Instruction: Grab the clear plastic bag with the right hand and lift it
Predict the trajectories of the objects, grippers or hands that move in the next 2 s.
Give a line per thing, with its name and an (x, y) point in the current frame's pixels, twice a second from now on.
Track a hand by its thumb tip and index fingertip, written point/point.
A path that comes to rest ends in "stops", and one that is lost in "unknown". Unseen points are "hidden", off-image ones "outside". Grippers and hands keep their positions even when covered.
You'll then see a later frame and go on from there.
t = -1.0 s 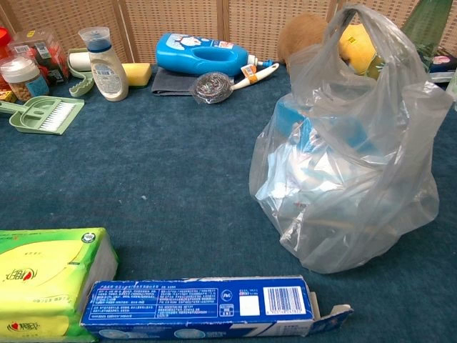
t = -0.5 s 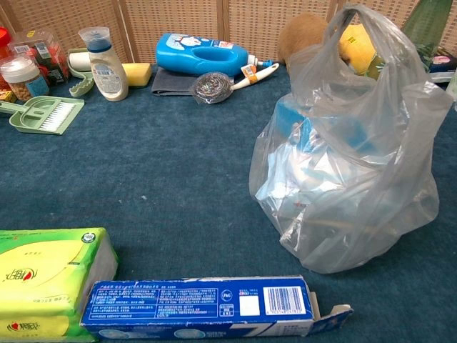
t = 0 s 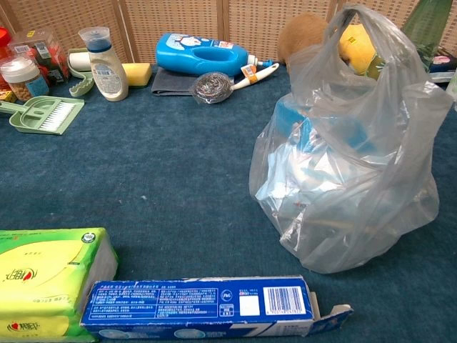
clear plastic bag with packages inside: (348, 156) (348, 156) (344, 153) (334, 130) (342, 97)
right robot hand: outside (380, 32)/(359, 62) (321, 14)/(297, 54) outside outside

